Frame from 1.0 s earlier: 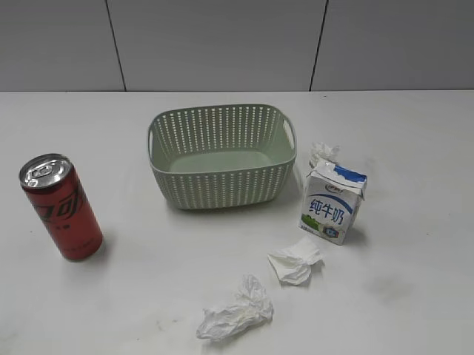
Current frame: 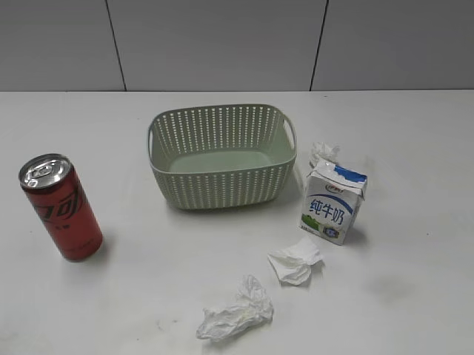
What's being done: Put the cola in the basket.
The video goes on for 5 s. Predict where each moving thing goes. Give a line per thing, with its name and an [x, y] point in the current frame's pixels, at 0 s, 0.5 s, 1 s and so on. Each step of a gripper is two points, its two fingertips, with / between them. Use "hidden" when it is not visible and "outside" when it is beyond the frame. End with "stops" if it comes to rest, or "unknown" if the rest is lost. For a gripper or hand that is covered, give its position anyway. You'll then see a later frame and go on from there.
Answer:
red cola can: [62, 208] [62, 208] [62, 208] [62, 208] [62, 208] [62, 208] [62, 208] [62, 208] [62, 208] [62, 202] [53, 167]
robot's left gripper: outside outside outside [5, 158]/[46, 177] [29, 167]/[68, 181] [28, 154]/[68, 169] [39, 181]/[78, 194] [45, 182]/[83, 195] [47, 193]/[84, 206] [48, 195]/[82, 207] [36, 155]/[70, 167]

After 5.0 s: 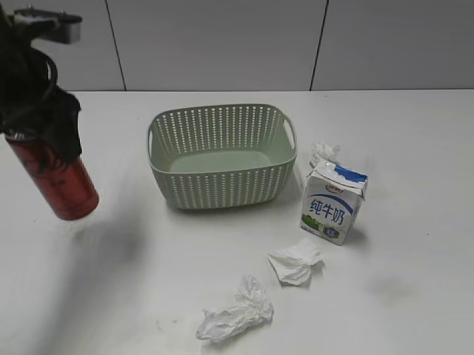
red cola can: [53, 167] [66, 41] [188, 76] [197, 109] [207, 142] stops
robot's left gripper: [36, 155]/[70, 167] [44, 13]/[81, 24] [168, 45]/[199, 61] [195, 117]/[221, 133] [199, 122]/[230, 139] [162, 49]/[200, 64] outside/[36, 16] outside outside outside outside

